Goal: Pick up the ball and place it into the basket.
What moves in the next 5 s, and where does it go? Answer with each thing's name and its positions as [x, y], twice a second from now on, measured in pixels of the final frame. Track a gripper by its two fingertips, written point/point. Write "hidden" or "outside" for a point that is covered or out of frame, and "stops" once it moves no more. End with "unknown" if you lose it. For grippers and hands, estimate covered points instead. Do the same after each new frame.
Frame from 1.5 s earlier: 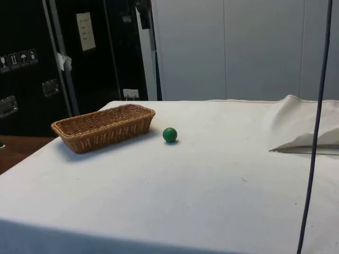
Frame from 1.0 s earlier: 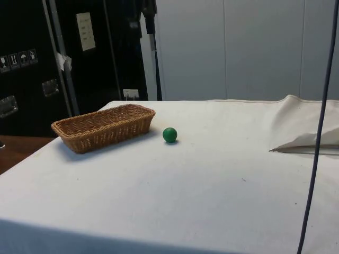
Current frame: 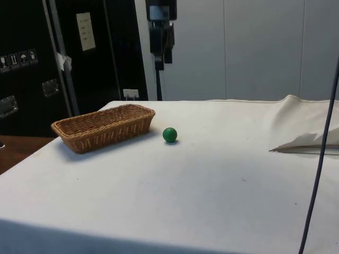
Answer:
green ball: [170, 135] [170, 135] [170, 135] [170, 135] [170, 135] [170, 135] [169, 133] [162, 125] [151, 111] [140, 100] [129, 97]
black robot gripper: [159, 69]/[168, 62] [162, 86]/[171, 78] [164, 104]/[174, 93] [164, 121]/[174, 109] [162, 138]/[174, 124] [163, 140]/[173, 128] [164, 138]/[171, 130] [157, 129]/[164, 121] [146, 115]/[154, 107] [134, 103]/[142, 96] [123, 101]/[132, 94]

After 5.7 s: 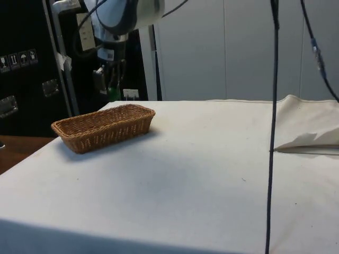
green ball: [113, 94] [108, 105] [104, 116] [101, 122] [99, 124] [97, 126] stops
black robot gripper: [108, 98]/[117, 91] [103, 109]/[112, 102] [98, 120]/[108, 113] [93, 122]/[106, 113] [88, 116]/[106, 106] [83, 110]/[105, 99] [76, 101]/[100, 89] [69, 87]/[93, 77] [71, 72]/[94, 63] [82, 63]/[104, 56] [96, 61]/[117, 56]

